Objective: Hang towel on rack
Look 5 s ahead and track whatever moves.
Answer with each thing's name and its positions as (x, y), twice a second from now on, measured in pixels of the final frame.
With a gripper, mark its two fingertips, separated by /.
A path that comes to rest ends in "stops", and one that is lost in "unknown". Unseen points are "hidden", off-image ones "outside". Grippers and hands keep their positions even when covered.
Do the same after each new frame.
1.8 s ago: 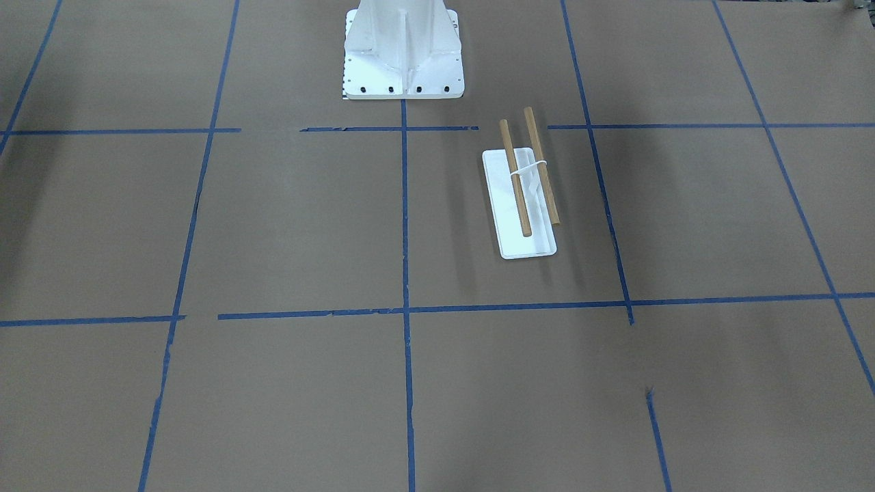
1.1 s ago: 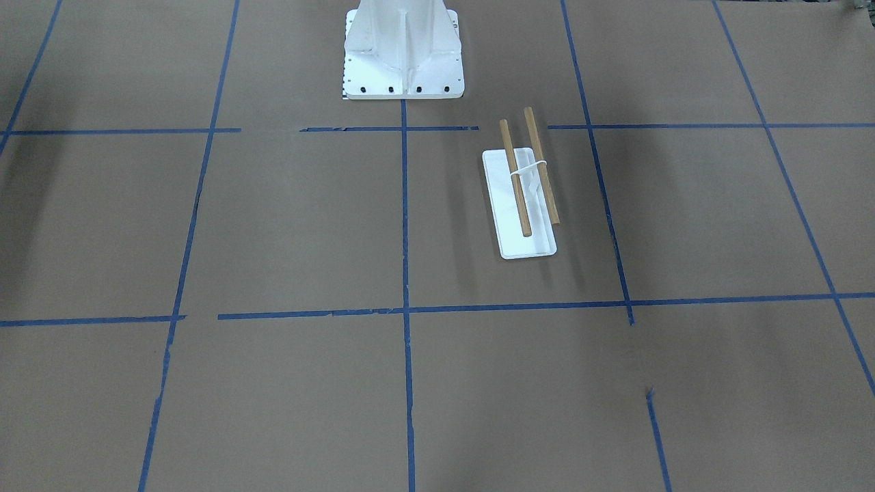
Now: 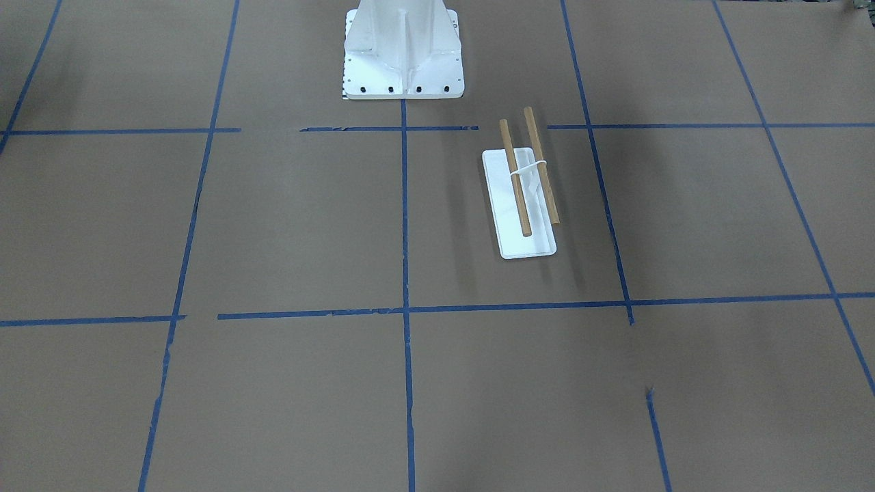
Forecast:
robot's left gripper: outside outside outside outside outside outside outside outside outside outside outside/(857, 209)
robot's right gripper: outside outside outside outside outside outside outside outside outside outside (37, 299)/(26, 303)

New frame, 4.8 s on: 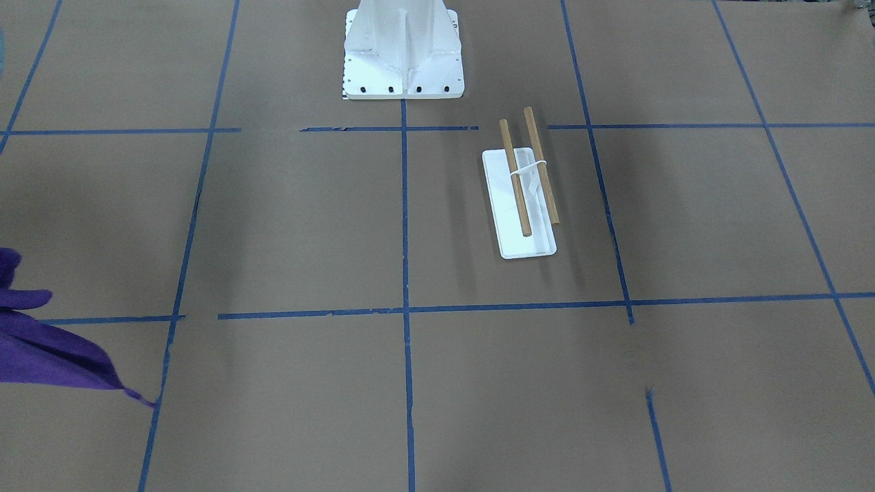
purple towel: (33, 342) (162, 285) (291, 229) (356, 198) (366, 191) (369, 187) (370, 186) (370, 184) (371, 182) (376, 186) (392, 214)
robot's left gripper: outside (834, 226)/(799, 213) (696, 227)/(676, 224) (544, 217)/(526, 225) (475, 212)/(461, 232) (441, 208)/(427, 233) (424, 199)/(409, 224) (420, 199)/(405, 225) (418, 202)/(404, 225) (408, 214)/(406, 218) (406, 210)/(406, 211)
robot's right gripper: outside (157, 262)/(148, 266) (304, 191)/(296, 195) (351, 170)/(343, 175) (356, 166)/(348, 171) (362, 159)/(354, 164) (363, 159)/(355, 164) (363, 159)/(355, 163) (364, 158)/(356, 163) (364, 158)/(356, 162) (371, 145)/(357, 155)

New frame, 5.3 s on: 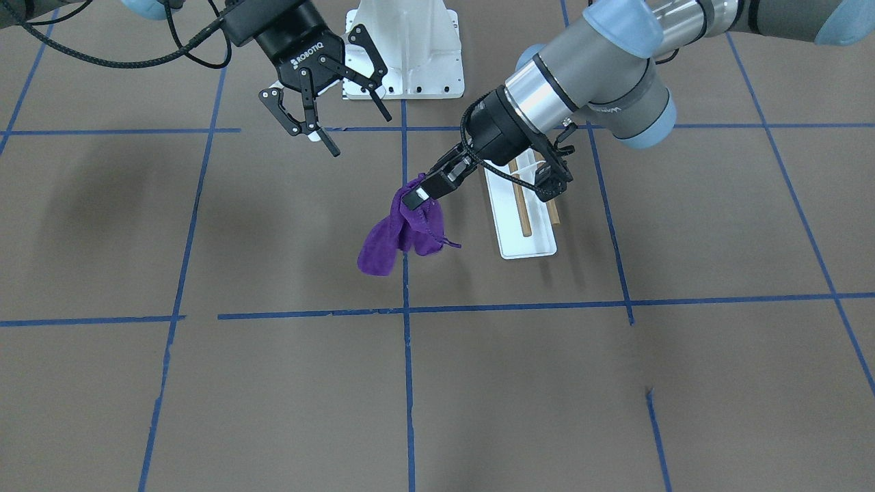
purple towel: (403, 232) (398, 223) (393, 214) (390, 200) (399, 177) (426, 163) (462, 156) (498, 150) (522, 155) (528, 162) (515, 171)
robot's left gripper: (405, 206)/(404, 207) (405, 204)/(404, 205) (396, 180)/(396, 180) (386, 145)/(385, 145) (395, 133)/(393, 132) (433, 124)/(432, 123) (479, 118)/(477, 118) (537, 110)/(536, 110) (586, 130)/(585, 130) (612, 153)/(608, 155) (630, 150)/(597, 169)
robot's right gripper: (383, 123)/(338, 154) (356, 99)/(297, 140) (235, 88)/(176, 131) (81, 140)/(12, 170) outside outside outside outside outside outside outside

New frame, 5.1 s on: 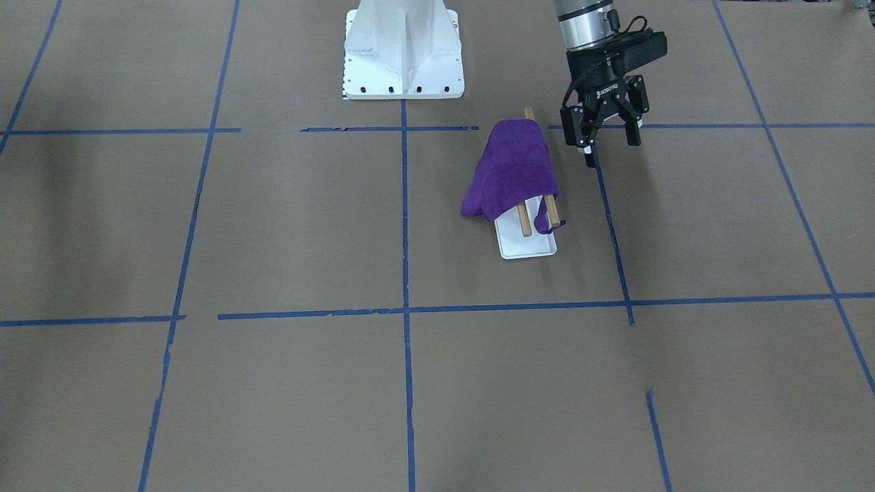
robot's left gripper: (633, 148)/(595, 168) (651, 136)/(604, 156) (655, 129)/(603, 146) (700, 139)/(642, 147) (837, 186)/(770, 185) outside outside outside outside stops

